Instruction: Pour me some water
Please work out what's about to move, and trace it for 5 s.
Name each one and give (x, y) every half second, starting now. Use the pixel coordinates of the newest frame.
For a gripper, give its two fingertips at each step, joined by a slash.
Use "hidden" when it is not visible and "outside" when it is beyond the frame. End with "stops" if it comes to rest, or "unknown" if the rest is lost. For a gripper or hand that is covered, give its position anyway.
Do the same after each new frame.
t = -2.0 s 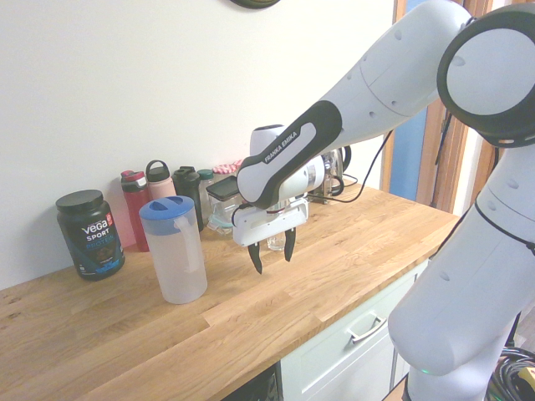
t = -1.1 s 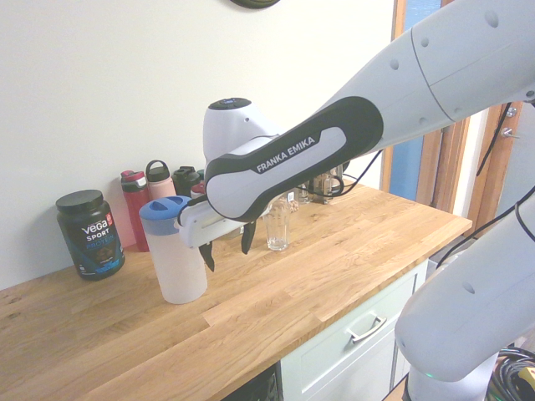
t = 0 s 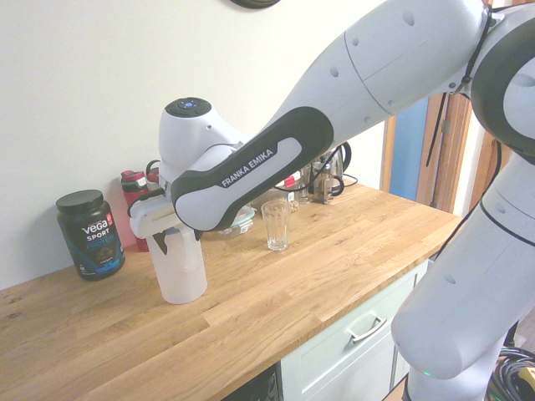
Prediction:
translucent pitcher with blue lid: (175, 250) (173, 249) (172, 248) (175, 249) (196, 250) (246, 239) (289, 229) (312, 215) (313, 199) (310, 193) (315, 192)
robot gripper: (166, 255)/(197, 241) (174, 251)/(195, 242) (181, 249)/(192, 242) (184, 249)/(193, 243) (206, 248)/(216, 242) (259, 233)/(269, 227) (303, 219)/(313, 214) (330, 202)/(335, 198) (329, 184)/(333, 180) (322, 176)/(327, 174) (324, 174)/(327, 172)

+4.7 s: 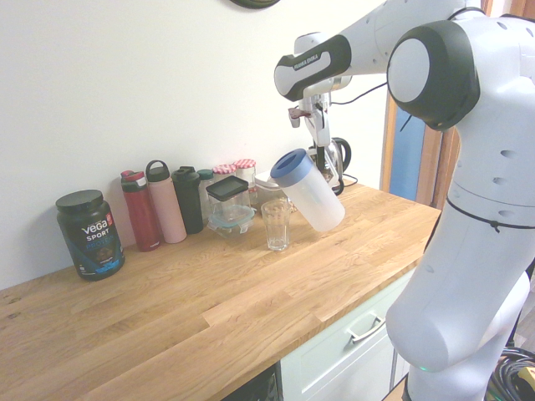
translucent pitcher with blue lid: (308, 190) (318, 193) (322, 196) (320, 193) (316, 188) (320, 185) (325, 183) (319, 185) (308, 189) (285, 197) (200, 229)
robot gripper: (320, 174)/(324, 171) (325, 174)/(329, 172) (327, 177)/(331, 174) (326, 174)/(329, 172) (324, 170)/(327, 167) (330, 168)/(334, 167) (338, 169)/(344, 170) (332, 175)/(339, 173) (321, 182)/(330, 177) (300, 193)/(310, 187) (214, 227)/(224, 221)

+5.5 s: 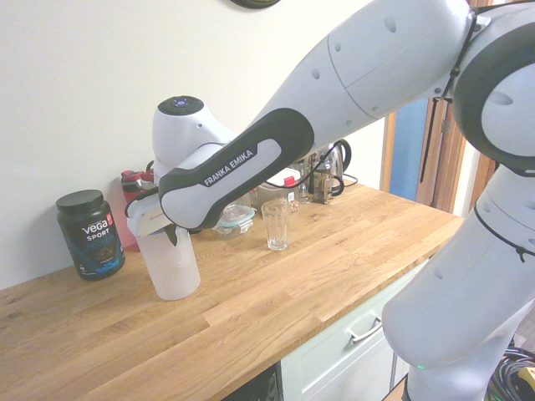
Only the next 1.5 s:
translucent pitcher with blue lid: (166, 246) (167, 246) (173, 246) (176, 245)
robot gripper: (175, 246)/(184, 241) (172, 251)/(184, 243) (168, 263)/(185, 253) (160, 273)/(186, 259)

